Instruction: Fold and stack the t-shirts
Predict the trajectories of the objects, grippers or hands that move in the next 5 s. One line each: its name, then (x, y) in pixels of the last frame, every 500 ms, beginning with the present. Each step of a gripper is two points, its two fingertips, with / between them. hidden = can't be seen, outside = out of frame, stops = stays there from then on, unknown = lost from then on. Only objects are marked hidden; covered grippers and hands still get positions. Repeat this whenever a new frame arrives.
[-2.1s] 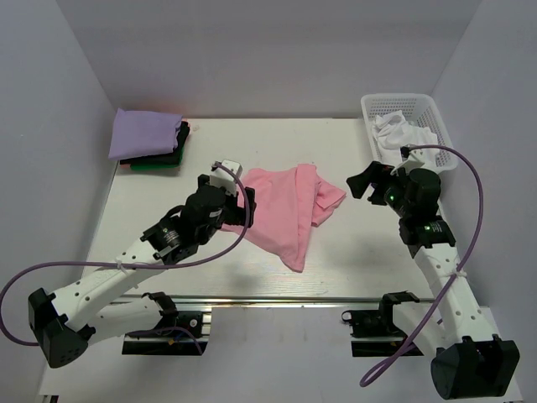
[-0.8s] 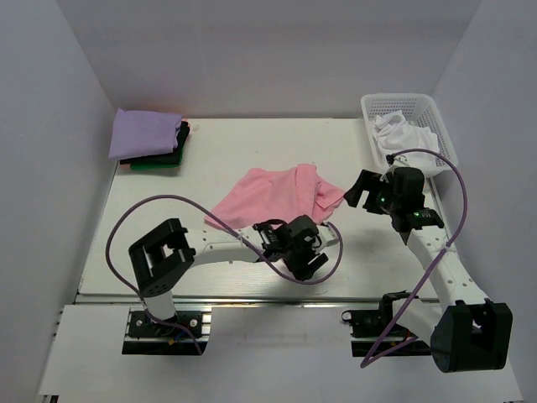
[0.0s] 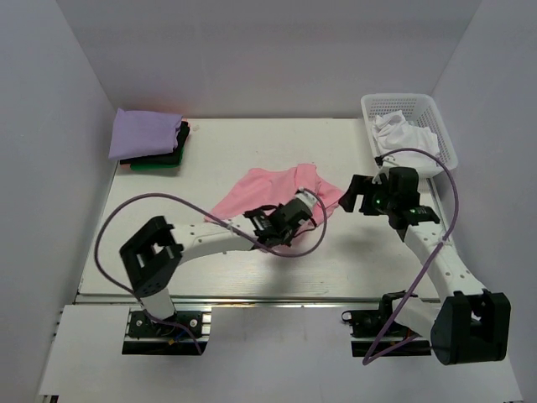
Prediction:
pink t-shirt: (276, 204) (279, 204) (275, 202) (272, 201) (272, 195) (274, 183) (276, 152) (278, 134) (279, 164) (289, 200) (290, 201)
robot's left gripper: (285, 230)/(285, 230) (256, 188)/(256, 188) (227, 176)/(227, 176) (217, 181)/(217, 181) (213, 180)/(213, 180) (197, 140)/(197, 140) (148, 95)/(148, 95) (115, 88)/(115, 88) (98, 103)/(98, 103) (183, 115)/(183, 115) (197, 154)/(220, 156)
robot's right gripper: (339, 201)/(362, 203) (317, 214)/(339, 214) (322, 205)/(345, 206) (313, 214)/(334, 216) (328, 213)/(328, 213) (364, 159)/(364, 159) (415, 99)/(415, 99) (465, 68)/(465, 68) (492, 86)/(492, 86) (393, 104)/(393, 104) (327, 143)/(349, 138)

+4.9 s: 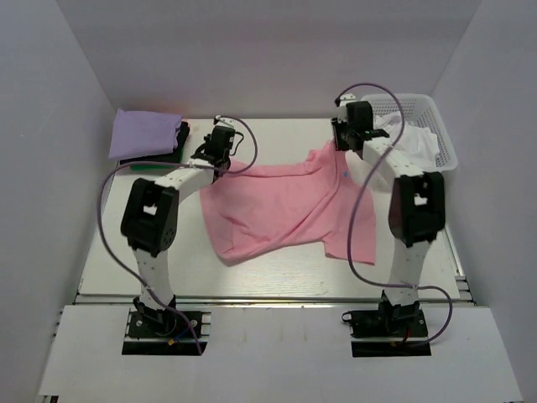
pink t-shirt: (290, 204) (289, 196) (289, 196) (289, 195) (290, 194) stops
robot's left gripper: (208, 156)/(212, 157) (199, 151)/(224, 153) (221, 219)/(244, 224) (228, 252)/(248, 259) (245, 225)/(245, 225) (256, 187)/(256, 187) (230, 181)/(251, 186) (236, 189)/(250, 192) (244, 196)/(247, 196) (245, 197)/(245, 197) (238, 204)/(238, 204)
robot's right gripper: (338, 142)/(345, 140) (322, 145)/(344, 139) (320, 182)/(342, 179) (320, 198)/(341, 196) (320, 198)/(340, 196) (321, 201)/(342, 200) (324, 203)/(345, 202) (327, 205)/(349, 204) (328, 205)/(351, 204) (329, 205)/(352, 204) (334, 205)/(357, 205)

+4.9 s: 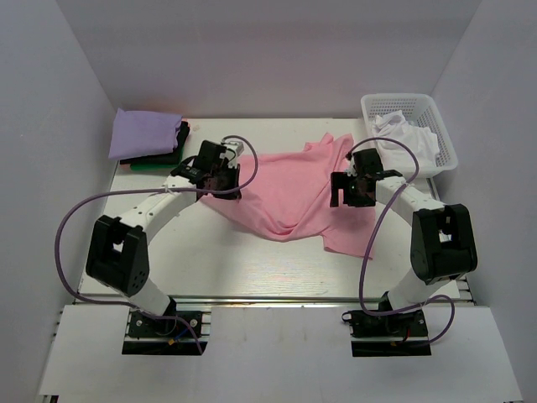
pink t-shirt: (294, 193) (291, 198) (288, 202) (288, 203) (287, 205) (286, 204) (286, 202) (284, 198) (284, 178) (288, 152) (317, 138)
robot's left gripper: (240, 197)/(240, 197) (228, 233)/(228, 233) (223, 251)/(234, 250) (224, 263)/(229, 263) (227, 262)/(227, 262) (229, 248)/(229, 248) (228, 249)/(228, 249) (231, 235)/(231, 235) (214, 164)/(214, 164) (170, 116)/(170, 116) (143, 109)/(143, 109)
robot's right gripper: (332, 205)/(355, 205) (336, 208)/(361, 210) (336, 211)/(360, 213) (337, 210)/(361, 212) (342, 213)/(366, 216) (364, 242)/(389, 253) (369, 245)/(384, 252) (370, 238)/(370, 238) (387, 158)/(387, 158) (440, 77)/(440, 77) (488, 38)/(488, 38)

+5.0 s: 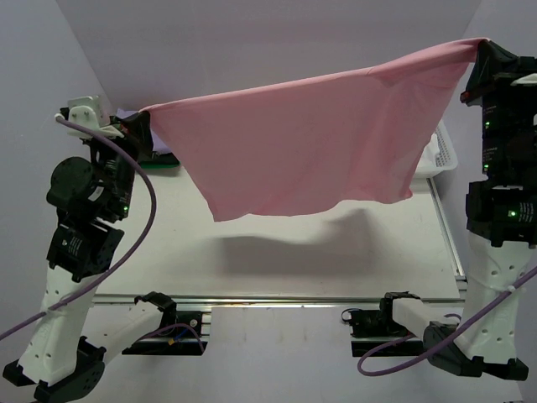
pink t-shirt: (317, 137) (313, 172) (307, 206) (296, 238) (280, 230) (275, 218) (274, 215) (273, 224) (275, 230) stops
robot's left gripper: (143, 109)/(143, 109) (95, 128)/(95, 128) (109, 138)/(109, 138) (190, 152)/(190, 152) (197, 162)/(197, 162) (202, 146)/(202, 146) (203, 147)/(203, 147) (191, 159)/(191, 159) (188, 193)/(188, 193) (168, 209)/(192, 199) (207, 192)/(228, 185)
robot's right gripper: (488, 38)/(488, 38) outside outside (395, 135)/(395, 135) (354, 149)/(354, 149) (345, 135)/(345, 135) (345, 141)/(345, 141) (352, 181)/(352, 181) (347, 228)/(347, 228) (343, 216)/(365, 222) (328, 197)/(349, 203)

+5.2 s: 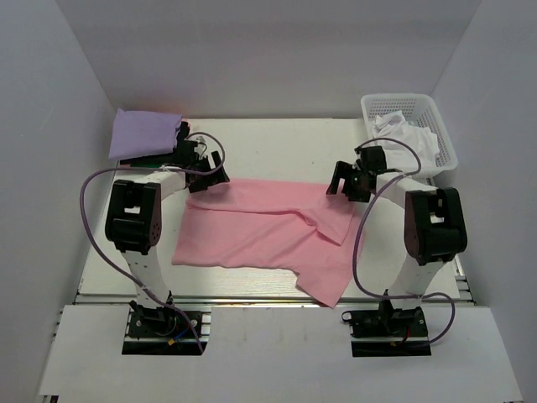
pink t-shirt: (276, 230) (281, 204) (281, 204) (281, 204) (281, 204) (281, 204) (281, 203) (280, 200) (277, 194) (277, 187) (277, 182)
robot's left gripper: (207, 187)/(228, 180) (206, 171)/(227, 163) (184, 165)/(208, 157) (176, 254)/(199, 240) (181, 249)/(195, 239) (186, 244)/(193, 239) (195, 238)/(195, 238) (195, 232)/(195, 232) (192, 208)/(192, 208) (188, 192)/(188, 192) (190, 185)/(193, 182)
robot's right gripper: (328, 192)/(349, 198) (328, 163)/(348, 168) (314, 176)/(336, 170) (323, 251)/(347, 245) (324, 257)/(349, 255) (323, 260)/(348, 258) (325, 262)/(345, 261) (334, 249)/(334, 249) (335, 211)/(335, 211) (339, 175)/(339, 175) (330, 163)/(333, 164)

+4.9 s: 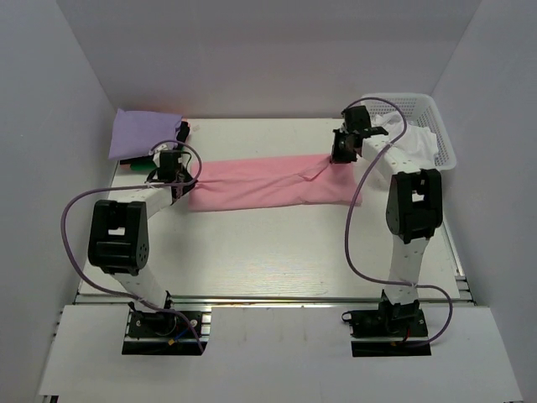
pink t-shirt: (277, 182) (277, 182) (277, 182) (275, 181) (274, 191) (267, 214) (257, 225) (257, 225) (260, 217) (270, 194) (277, 190)
robot's left gripper: (191, 183)/(191, 183) (182, 183)/(201, 168) (189, 181)/(209, 170) (207, 178)/(226, 171) (205, 203)/(224, 195) (240, 285)/(255, 280) (244, 256)/(261, 260) (201, 226)/(227, 218) (197, 226)/(223, 218) (210, 231)/(236, 225) (227, 236)/(251, 234)
robot's right gripper: (333, 162)/(333, 162) (316, 160)/(337, 163) (297, 170)/(315, 172) (280, 152)/(295, 153) (296, 174)/(316, 177) (258, 159)/(272, 159) (250, 157)/(265, 154) (253, 179)/(275, 172) (257, 202)/(279, 196) (274, 168)/(295, 164) (275, 193)/(294, 183)

